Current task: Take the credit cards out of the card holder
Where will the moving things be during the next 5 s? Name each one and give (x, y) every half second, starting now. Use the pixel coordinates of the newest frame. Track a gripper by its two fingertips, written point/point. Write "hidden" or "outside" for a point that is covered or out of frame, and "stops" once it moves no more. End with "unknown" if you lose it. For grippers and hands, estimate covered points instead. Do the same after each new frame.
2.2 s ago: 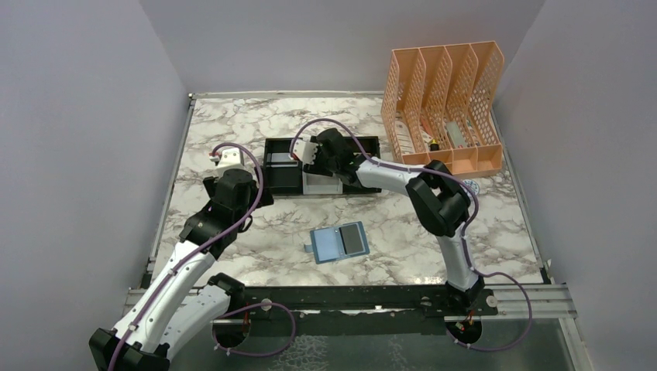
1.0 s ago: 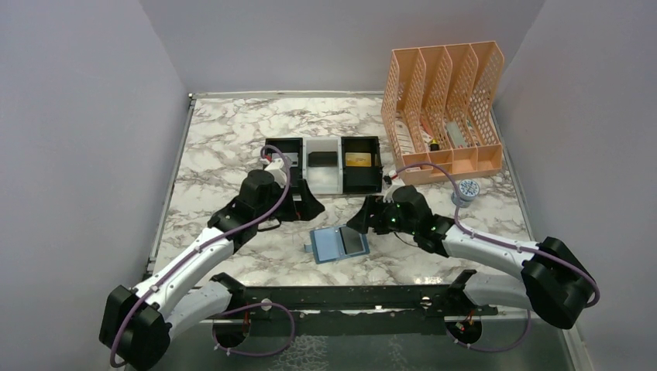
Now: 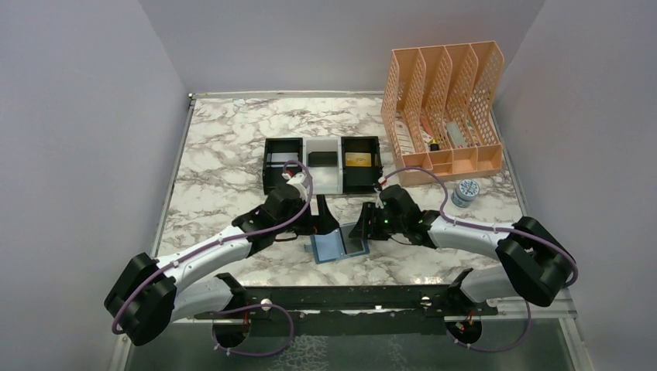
robot's left gripper: (316, 224)/(339, 224) (323, 231)/(339, 231) (335, 233)/(345, 232) (337, 238)/(344, 237) (340, 238)/(343, 237) (340, 238)/(343, 237) (340, 238)/(345, 238) (343, 241)/(350, 240) (342, 241)/(347, 241) stops

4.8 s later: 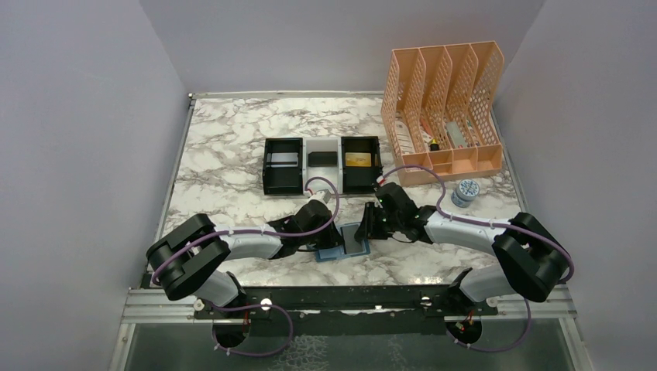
robot's right gripper: (356, 236)/(362, 236) (355, 234)/(360, 235) (354, 237)/(360, 237) (354, 237)/(359, 237) (354, 237)/(359, 237) (353, 233)/(357, 233) (349, 237)/(353, 238) (350, 237)/(355, 237) (348, 237)/(353, 237) stops

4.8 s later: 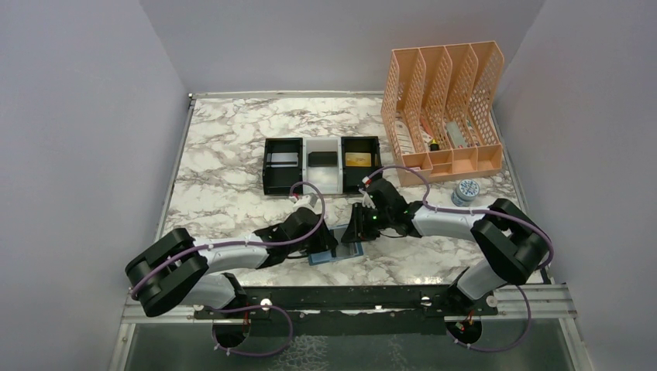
black credit card: (343, 242) (341, 242) (339, 243) (337, 243) (333, 243) (330, 243) (328, 244) (327, 244) (323, 243) (318, 242) (316, 233)
robot's left gripper: (330, 243)/(336, 242) (332, 242)/(332, 242) (326, 243)/(326, 243) (326, 244)/(326, 244) (326, 244)/(332, 242) (326, 244)/(334, 241) (330, 245)/(331, 244) (328, 245)/(328, 245) (323, 243)/(323, 243) (317, 241)/(317, 241) (313, 237)/(313, 237)
robot's right gripper: (344, 239)/(349, 239) (343, 238)/(348, 239) (344, 238)/(349, 238) (340, 234)/(345, 234) (338, 240)/(343, 241) (338, 240)/(343, 241) (338, 240)/(343, 241) (338, 239)/(343, 240) (340, 235)/(345, 235) (328, 238)/(332, 237) (331, 238)/(336, 238)

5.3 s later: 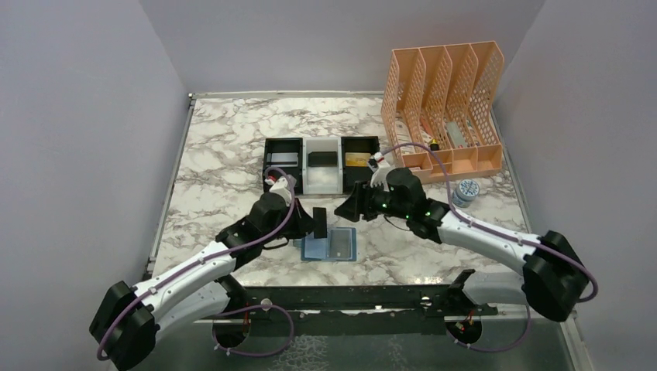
black credit card: (319, 222) (321, 218) (323, 213) (324, 208) (325, 208) (325, 201) (333, 177) hidden hidden hidden hidden
robot's left gripper: (318, 223)/(318, 223) (313, 213)/(313, 213) (318, 210)/(318, 210) (321, 208)/(321, 208) (322, 208)/(322, 208) (320, 211)/(322, 212) (288, 191)/(312, 190) (246, 194)/(277, 190) (230, 192)/(263, 185) stops
robot's right gripper: (336, 211)/(346, 208) (359, 192)/(377, 191) (344, 205)/(353, 201) (336, 210)/(339, 207) (330, 211)/(331, 210) (329, 211)/(329, 211) (340, 179)/(341, 179) (327, 161)/(328, 160) (327, 156)/(328, 155) (323, 154)/(324, 152) (324, 160)/(326, 155)

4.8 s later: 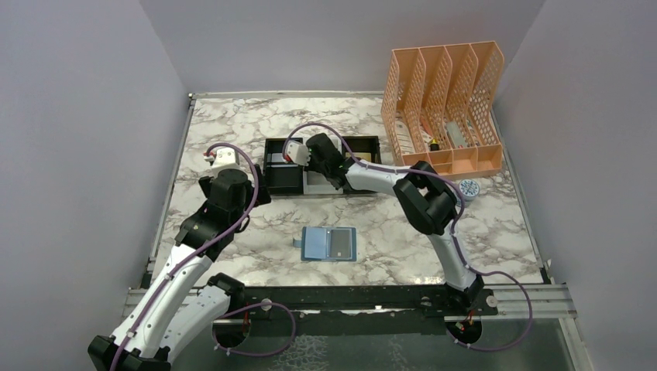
robot's left gripper: (229, 192)/(261, 184) (232, 192)/(264, 186) (265, 197)/(293, 197) (304, 228)/(321, 230) (303, 238)/(316, 239) (305, 242)/(308, 242) (306, 242)/(308, 242) (310, 242)/(311, 242) (309, 237)/(313, 237) (312, 234)/(320, 235) (314, 244)/(318, 244)
robot's right gripper: (323, 157)/(325, 152) (324, 159)/(326, 154) (334, 195)/(339, 192) (344, 237)/(349, 237) (345, 242)/(350, 243) (343, 242)/(348, 243) (340, 240)/(344, 241) (329, 236)/(333, 236) (320, 237)/(324, 237) (328, 236)/(333, 236) (332, 242)/(335, 243)

